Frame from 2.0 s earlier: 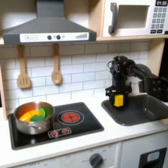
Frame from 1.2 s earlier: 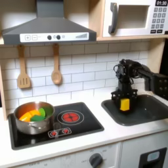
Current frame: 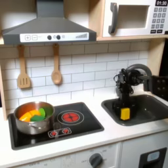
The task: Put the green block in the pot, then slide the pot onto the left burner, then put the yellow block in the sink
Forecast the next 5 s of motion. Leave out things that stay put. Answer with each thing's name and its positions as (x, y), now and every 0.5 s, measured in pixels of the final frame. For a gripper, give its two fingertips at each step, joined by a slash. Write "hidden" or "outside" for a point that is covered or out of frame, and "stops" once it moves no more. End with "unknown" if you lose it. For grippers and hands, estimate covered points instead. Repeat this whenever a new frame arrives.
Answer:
yellow hexagonal block: (125, 114) (127, 117) (127, 119) (127, 119) (127, 117) stops
gripper: (119, 114)/(128, 113) (121, 118)/(129, 117) (121, 120)/(130, 119) (120, 121)/(132, 120) (120, 112)/(132, 110) (122, 103)/(134, 101) (113, 106)/(125, 103) (103, 113)/(115, 110) (98, 117)/(109, 112) (98, 117)/(109, 112) (88, 121)/(99, 114)

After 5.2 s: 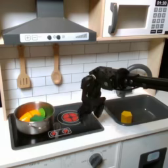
gripper: (85, 121)/(96, 115) (78, 125)/(89, 117) (68, 127)/(79, 119) (65, 126)/(68, 123) (62, 128)/(62, 128) (58, 131)/(58, 131) (57, 131)/(57, 131) (56, 132)/(56, 132) (55, 132)/(55, 132) (55, 133)/(55, 133) (58, 131)/(58, 131)

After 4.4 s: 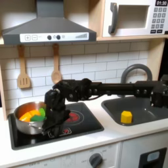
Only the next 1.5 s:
gripper: (55, 133)/(55, 133) (56, 132)/(56, 132) (64, 121)/(64, 121) (72, 113)/(75, 112)

